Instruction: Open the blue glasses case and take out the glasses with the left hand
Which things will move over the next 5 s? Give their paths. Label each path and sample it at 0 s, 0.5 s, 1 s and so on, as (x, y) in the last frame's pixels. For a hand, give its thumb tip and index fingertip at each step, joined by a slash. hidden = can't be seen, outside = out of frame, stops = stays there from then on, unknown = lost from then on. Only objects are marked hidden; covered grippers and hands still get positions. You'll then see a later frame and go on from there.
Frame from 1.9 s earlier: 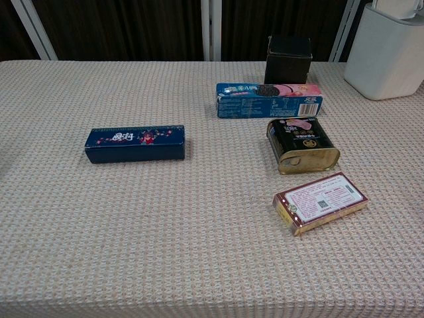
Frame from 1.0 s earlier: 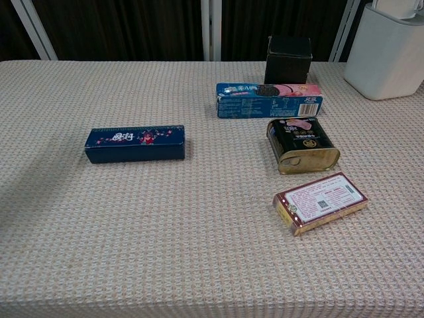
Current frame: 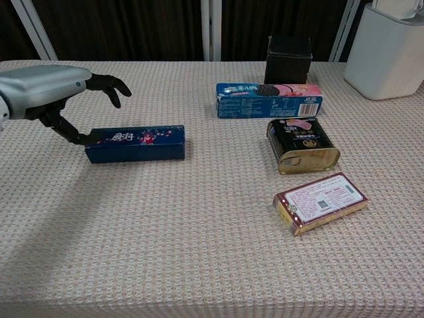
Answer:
blue glasses case: (136, 144) (136, 144) (136, 144) (136, 144) (138, 143) (139, 138) (138, 133) (135, 136) (124, 133) (113, 123) (112, 116)
left robot hand: (101, 136)/(130, 95) (103, 144)/(129, 104) (104, 147)/(127, 109) (103, 148)/(125, 111) (106, 147)/(125, 113) (107, 138)/(122, 112) (106, 130)/(116, 111) (101, 126)/(109, 113) (89, 123)/(94, 105) (71, 94)/(65, 72) (67, 82)/(55, 55)

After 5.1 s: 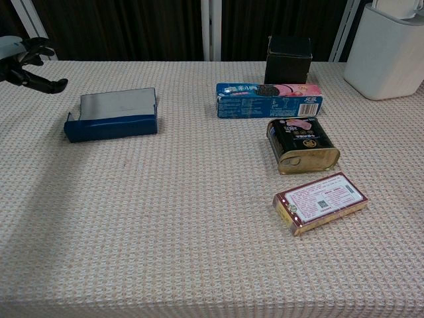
blue glasses case: (113, 115) (113, 117) (113, 118) (111, 121) (102, 135) (98, 140) (97, 140) (97, 140) (95, 141) (79, 143) (63, 150)
wire-rimmed glasses: hidden hidden hidden hidden (108, 140) (109, 141) (109, 141) (109, 141) (107, 141) (98, 139) (84, 138)
left robot hand: (67, 81)/(54, 53) (100, 117)/(125, 78) (80, 135)/(108, 89) (69, 150)/(100, 102) (64, 175)/(102, 123) (84, 148)/(119, 105) (119, 137)/(146, 108) (137, 129)/(159, 119) (131, 116)/(150, 120) (109, 105)/(125, 111) (78, 99)/(93, 107)

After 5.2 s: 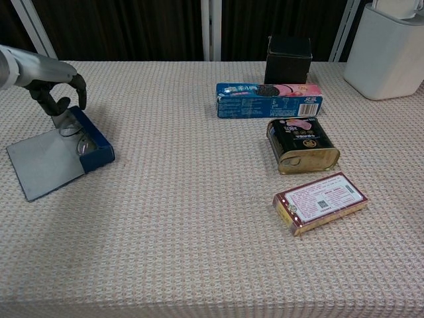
blue glasses case: (58, 154) (64, 168) (68, 179) (69, 180) (69, 180) (69, 180) (69, 180) (69, 180) (78, 175) (93, 160) (91, 145)
wire-rimmed glasses: (79, 138) (73, 148) (69, 158) (69, 159) (69, 159) (69, 159) (69, 159) (69, 159) (74, 156) (82, 146) (86, 139)
left robot hand: (68, 99)/(82, 108) (46, 115)/(58, 127) (36, 126)/(47, 136) (55, 125)/(79, 106) (76, 135)/(96, 100) (81, 142)/(100, 106) (82, 146)/(100, 111) (82, 146)/(100, 113) (85, 141)/(102, 111) (91, 129)/(107, 98) (92, 117)/(111, 85)

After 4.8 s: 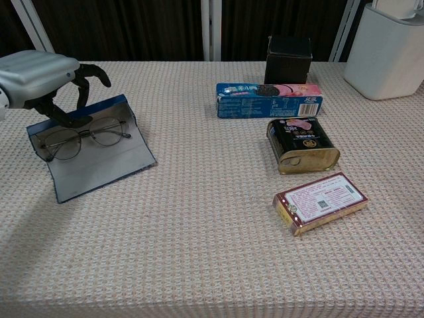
blue glasses case: (91, 147) (91, 141) (95, 137) (100, 132) stops
wire-rimmed glasses: (85, 138) (88, 142) (92, 155) (101, 157) (99, 154) (99, 154) (99, 154) (98, 154) (96, 154) (96, 158) (96, 162)
left robot hand: (91, 118)/(109, 86) (93, 115)/(115, 82) (97, 110)/(122, 76) (98, 106)/(122, 70) (93, 105)/(116, 59) (95, 110)/(106, 79) (86, 144)/(97, 115) (96, 153)/(104, 124) (105, 157)/(110, 131) (106, 159)/(111, 134) (106, 163)/(112, 142)

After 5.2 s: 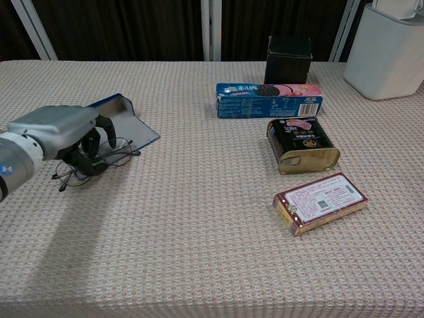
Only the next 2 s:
wire-rimmed glasses: (95, 163) (98, 163) (106, 155) (100, 190) (100, 210)
left robot hand: (107, 165)/(113, 146) (114, 165)/(118, 149) (122, 160)/(127, 143) (116, 196)/(125, 178) (109, 216)/(129, 181)

